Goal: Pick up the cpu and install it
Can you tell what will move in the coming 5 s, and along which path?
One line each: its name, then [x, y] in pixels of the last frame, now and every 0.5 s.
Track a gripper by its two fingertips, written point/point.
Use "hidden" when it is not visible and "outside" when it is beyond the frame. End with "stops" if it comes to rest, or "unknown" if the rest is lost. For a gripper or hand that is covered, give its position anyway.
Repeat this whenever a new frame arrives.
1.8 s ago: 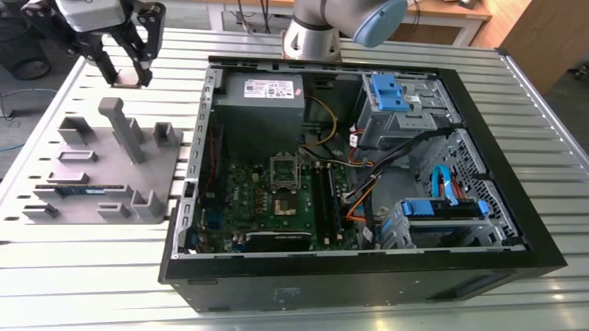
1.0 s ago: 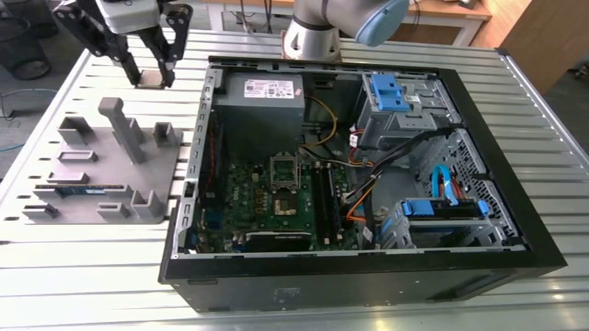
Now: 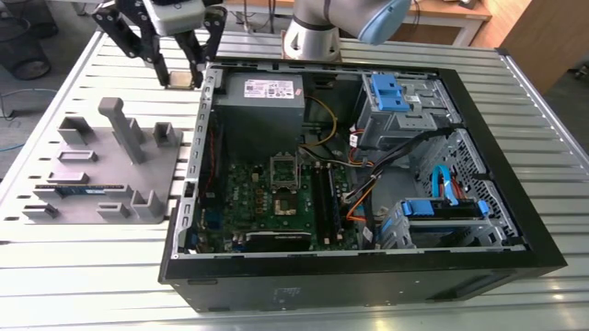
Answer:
square silver CPU chip: [180, 80] [194, 81] [207, 81] [220, 82] [234, 82] [248, 82] [261, 83] [271, 83] [277, 83] [283, 84] [283, 85]
gripper: [197, 90]/[169, 89] [211, 90]/[183, 89] [224, 90]/[196, 89] [237, 90]/[209, 89] [250, 90]/[222, 89] [264, 90]/[236, 89] [277, 90]/[250, 89] [291, 90]/[263, 90] [299, 90]/[271, 90] stops

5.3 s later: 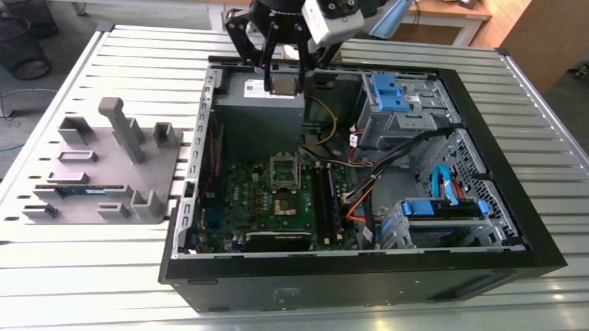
square silver CPU chip: [283, 85] [283, 88] [284, 91] [284, 94] [284, 96] [284, 98] [284, 100] [284, 102] stops
gripper: [299, 92]/[271, 91] [299, 95]/[271, 94] [299, 98]/[272, 97] [300, 100]/[272, 100] [300, 102]/[272, 102] [300, 102]/[272, 102] [300, 105]/[272, 104] [301, 108]/[272, 107] [301, 111]/[272, 110] stops

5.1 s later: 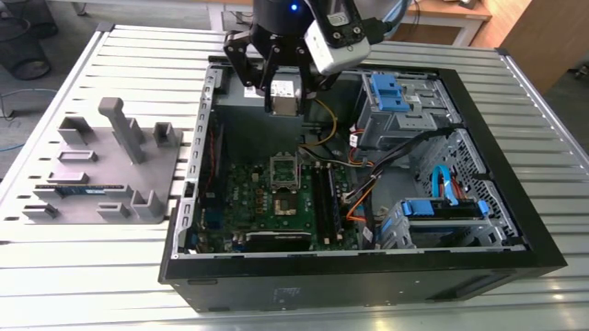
square silver CPU chip: [284, 107] [284, 110] [284, 113] [284, 117] [284, 120] [283, 123] [283, 126] [283, 130] [283, 134] [284, 137] [284, 141]
gripper: [301, 113]/[272, 112] [301, 115]/[273, 115] [301, 118]/[273, 118] [300, 122]/[272, 122] [300, 126]/[273, 125] [300, 129]/[273, 128] [300, 132]/[273, 132] [300, 136]/[273, 136] [300, 140]/[273, 140] [299, 145]/[273, 144] [299, 149]/[273, 149]

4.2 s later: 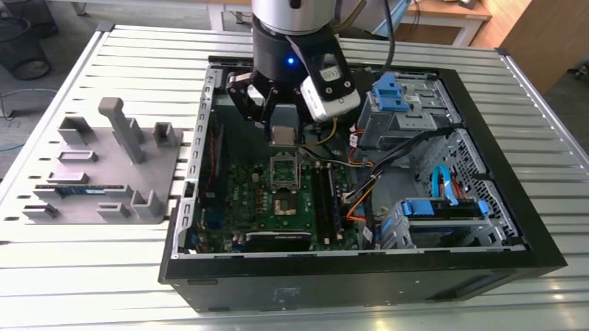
square silver CPU chip: [283, 135] [284, 139] [284, 142] [284, 146] [285, 147] [285, 148] [285, 149] [285, 150] [285, 153] [285, 157] [285, 160]
gripper: [300, 142]/[273, 142] [299, 146]/[273, 146] [299, 150]/[273, 150] [300, 153]/[274, 152] [302, 154]/[276, 153] [302, 154]/[276, 154] [302, 155]/[276, 154] [302, 157]/[276, 157] [302, 161]/[276, 161] [302, 163]/[276, 163] [302, 167]/[276, 167]

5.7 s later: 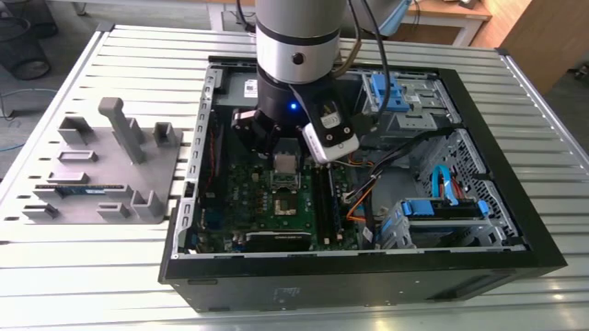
square silver CPU chip: [285, 164] [285, 165] [285, 167] [285, 169] [284, 170] [284, 172] [284, 173] stops
gripper: [302, 171]/[276, 171] [302, 173]/[276, 172] [302, 173]/[276, 173] [302, 175]/[276, 175] [301, 177]/[276, 177] [301, 179]/[276, 179] stops

